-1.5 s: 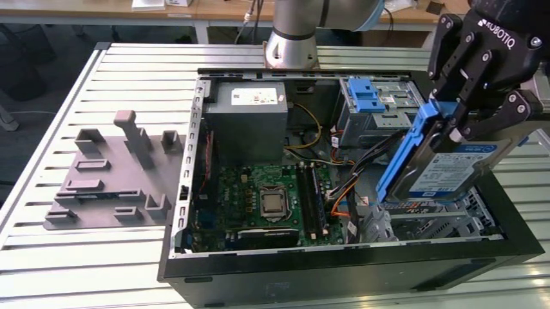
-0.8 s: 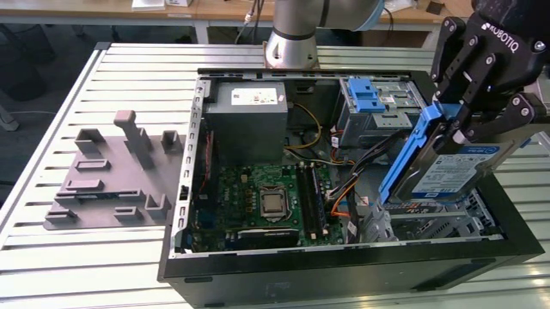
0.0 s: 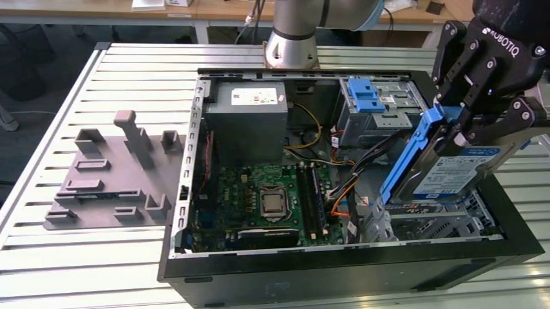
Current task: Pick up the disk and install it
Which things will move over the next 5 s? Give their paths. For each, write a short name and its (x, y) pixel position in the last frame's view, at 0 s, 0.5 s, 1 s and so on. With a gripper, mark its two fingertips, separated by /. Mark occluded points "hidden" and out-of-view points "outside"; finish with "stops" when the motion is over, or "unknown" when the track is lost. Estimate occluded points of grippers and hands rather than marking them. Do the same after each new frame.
hard disk in blue caddy: (455, 160) (455, 161) (456, 162) (456, 163) (455, 165) (453, 168) (451, 171) (450, 174) (448, 176) (445, 179) (431, 196)
gripper: (435, 131)/(446, 150) (437, 132)/(448, 151) (438, 133)/(448, 152) (438, 135)/(448, 154) (437, 137)/(448, 156) (436, 140)/(446, 159) (435, 144)/(445, 163) (434, 146)/(444, 165) (432, 148)/(442, 167) (430, 152)/(439, 171) (427, 155)/(437, 175)

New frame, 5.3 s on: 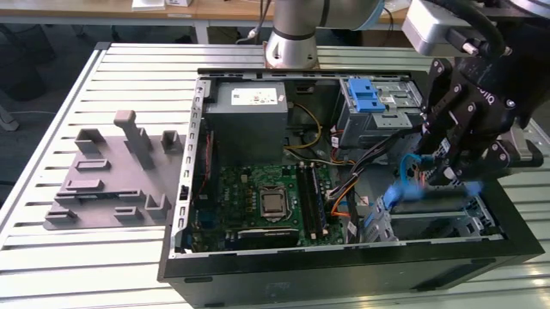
gripper: (425, 155)/(437, 179) (423, 155)/(436, 183) (424, 164)/(430, 179) (425, 173)/(426, 174) (423, 175)/(424, 176) (422, 177)/(422, 177) (422, 178)/(422, 178) (428, 178)/(428, 178) (435, 177)/(436, 178) (445, 177)/(446, 177) (455, 175)/(455, 176)

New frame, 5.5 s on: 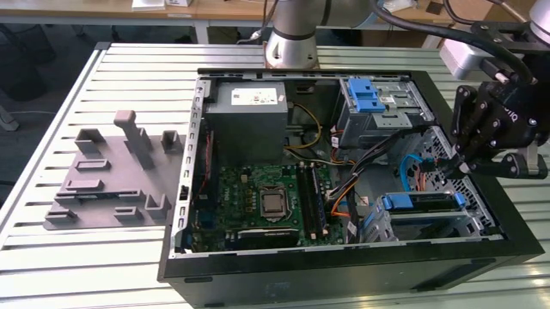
gripper: (454, 173)/(454, 174) (453, 168)/(454, 168) (452, 162)/(452, 163) (452, 161)/(453, 162) (450, 161)/(451, 163) (448, 158)/(450, 162) (447, 156)/(448, 160) (446, 153)/(449, 161) (445, 154)/(448, 162) stops

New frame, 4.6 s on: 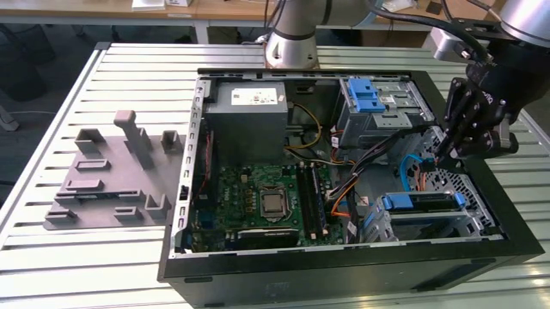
gripper: (444, 155)/(447, 163) (446, 158)/(448, 162) (446, 158)/(447, 162) (445, 160)/(447, 163) (446, 162)/(447, 165) (446, 165)/(448, 169) (445, 168)/(447, 172) (446, 173)/(448, 176) (447, 177)/(450, 181) (448, 179)/(450, 183) (450, 184)/(452, 188)

